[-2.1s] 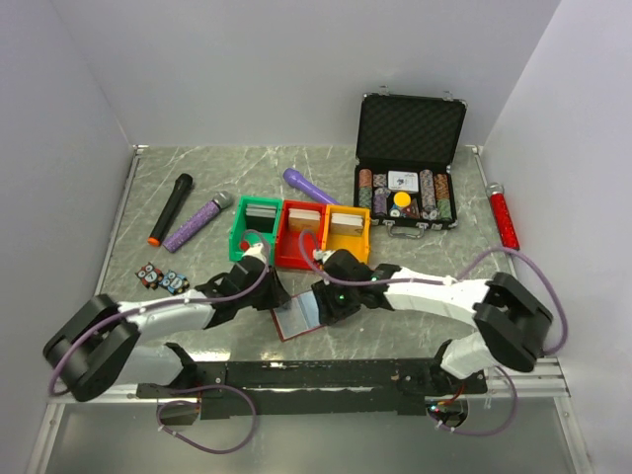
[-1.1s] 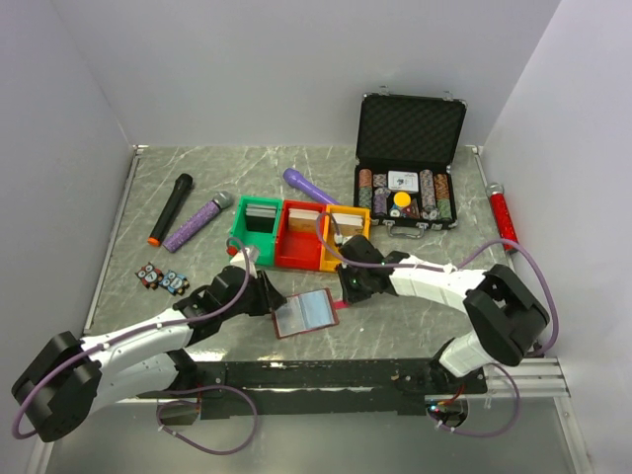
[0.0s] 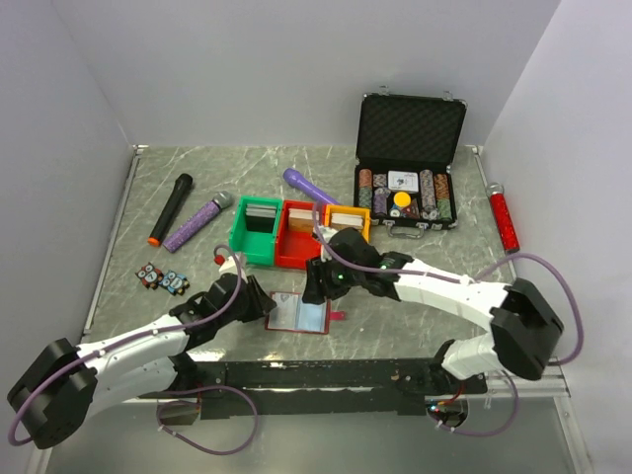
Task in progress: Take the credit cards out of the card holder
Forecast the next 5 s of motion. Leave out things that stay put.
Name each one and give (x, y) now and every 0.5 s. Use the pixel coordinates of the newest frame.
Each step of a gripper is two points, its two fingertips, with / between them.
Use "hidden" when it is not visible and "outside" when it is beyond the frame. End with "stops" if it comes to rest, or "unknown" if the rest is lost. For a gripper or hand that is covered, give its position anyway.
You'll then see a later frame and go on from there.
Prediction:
red card holder: (297, 313) (303, 313) (310, 316) (311, 316) (311, 316) (311, 316) (311, 316) (311, 316) (311, 316) (313, 315) (316, 315)
silver credit card: (282, 311) (288, 311) (295, 318) (296, 318) (296, 318) (296, 318) (296, 318) (296, 318) (296, 318) (298, 317) (301, 316)
robot's left gripper: (267, 305)/(274, 303) (271, 308)/(276, 307) (277, 318)/(279, 318) (277, 305)/(284, 303) (294, 310)/(295, 310) (292, 312)/(292, 312) (291, 312)/(291, 312) (287, 312)/(287, 312) (285, 312)/(285, 312) (287, 312)/(287, 312) (291, 312)/(291, 312)
robot's right gripper: (303, 300)/(316, 294) (288, 305)/(301, 301) (293, 307)/(305, 304) (299, 311)/(312, 309) (300, 307)/(312, 304) (296, 311)/(305, 308) (298, 316)/(308, 314) stops

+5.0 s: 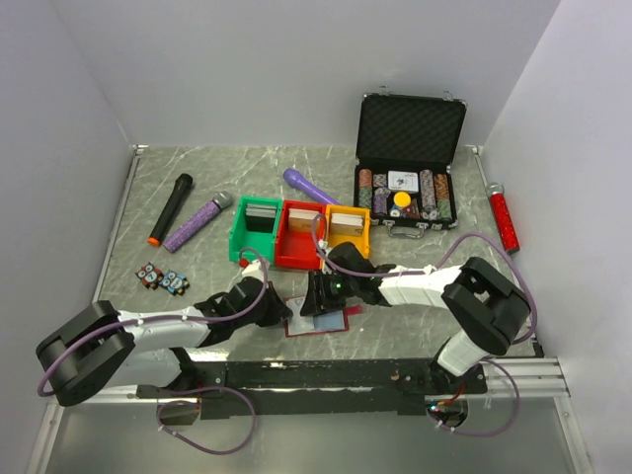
silver credit card: (301, 316) (302, 315) (302, 315) (303, 314) (303, 314) (304, 313) (305, 313) (309, 311) (317, 308) (326, 311) (329, 311)
robot's right gripper: (301, 313)/(311, 313) (306, 312)/(310, 312) (308, 312)/(310, 312) (310, 312)/(310, 312) (311, 312)/(311, 312) (313, 310)/(313, 310) (314, 309)/(314, 309) (315, 309)/(315, 309) (323, 302)/(323, 302) (332, 307)/(332, 307) (335, 307)/(335, 307)

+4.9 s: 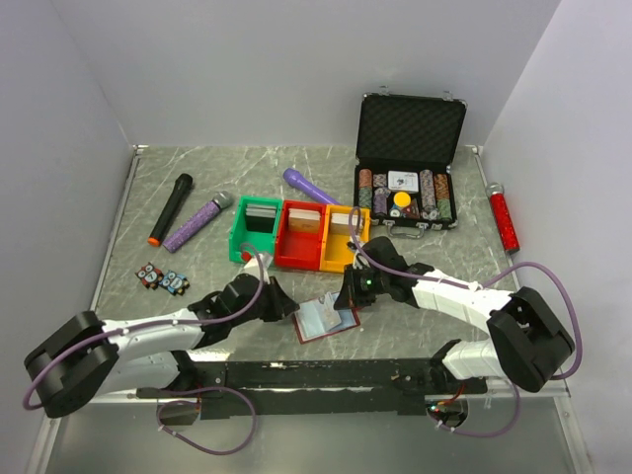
silver credit card: (329, 311) (328, 312) (328, 312) (328, 312) (328, 312) (328, 312) (329, 309) (336, 294) (343, 269) hidden hidden
robot's left gripper: (297, 306)/(298, 306) (317, 309)/(317, 309) (321, 313)/(321, 313) (319, 314)/(319, 314) (318, 317)/(318, 317) (318, 317)/(318, 317) (318, 317)/(318, 317) (316, 316)/(316, 316) (306, 291)/(311, 292) (295, 277)/(301, 281) (288, 279)/(292, 284)
robot's right gripper: (335, 307)/(335, 307) (333, 307)/(333, 307) (332, 307)/(332, 307) (332, 307)/(332, 307) (330, 308)/(332, 308) (327, 309)/(332, 309) (330, 311)/(330, 311) (336, 293)/(336, 293) (350, 261)/(350, 261) (347, 233)/(347, 233) (351, 220)/(351, 220)

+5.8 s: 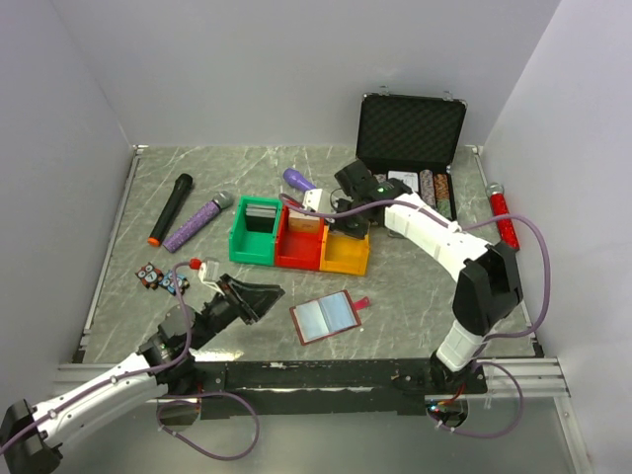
robot's left gripper: (279, 287)/(282, 289) (276, 282)/(280, 285) (273, 283)/(278, 285) (275, 283)/(280, 285) (275, 283)/(280, 285) (276, 283)/(281, 285) (278, 284)/(283, 287) (269, 277)/(284, 281) (256, 275)/(280, 271) (276, 289)/(300, 285) (302, 313)/(321, 314)
robot's right gripper: (348, 233)/(348, 233) (349, 234)/(349, 234) (346, 228)/(346, 228) (347, 227)/(347, 227) (348, 224)/(348, 223) (349, 227)/(350, 224) (348, 222)/(350, 215) (331, 196)/(340, 182) (326, 275)/(351, 251) (331, 297)/(357, 286) (344, 307)/(354, 304)

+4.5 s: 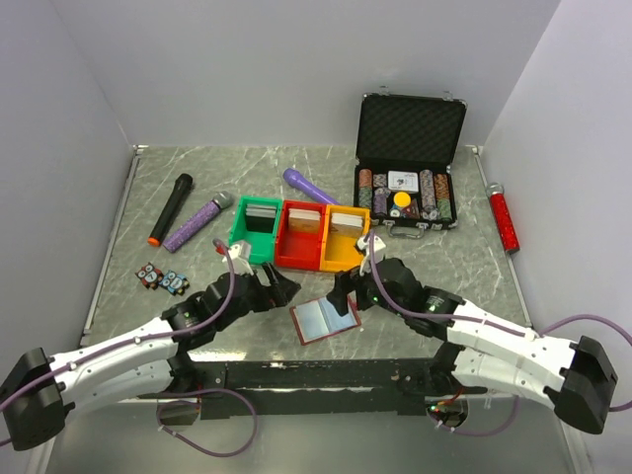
robot's left gripper: (273, 289)/(298, 285) (297, 314)/(318, 314) (310, 317)/(315, 318) (307, 314)/(309, 314) (302, 315)/(305, 315) (298, 307)/(301, 307) (295, 318)/(297, 318) stops
robot's right gripper: (328, 296)/(355, 283) (343, 305)/(353, 301) (344, 318)/(352, 315) (339, 321)/(346, 319) (327, 322)/(334, 319) (321, 319)/(336, 311) (326, 320)/(340, 313) (317, 326)/(330, 319) (303, 333)/(315, 324) (311, 315)/(324, 306) (332, 321)/(344, 315)

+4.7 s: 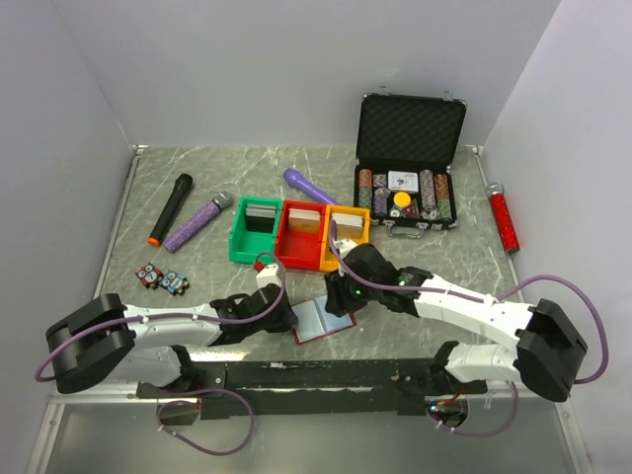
robot's left gripper: (295, 319)/(296, 319) (295, 319)/(296, 318) (292, 320)/(294, 320) (290, 320)/(291, 320) (286, 314)/(305, 315) (305, 315)/(330, 324) (301, 317)/(323, 325) (300, 318)/(321, 325) (300, 317)/(323, 323) (298, 318)/(323, 325) (303, 318)/(328, 326)
robot's right gripper: (325, 310)/(338, 303) (329, 323)/(341, 317) (312, 326)/(323, 320) (299, 333)/(309, 324) (313, 311)/(328, 302) (337, 313)/(352, 307) (343, 308)/(361, 303) (346, 305)/(365, 301) (342, 310)/(351, 308) (345, 313)/(345, 313) (343, 311)/(343, 311)

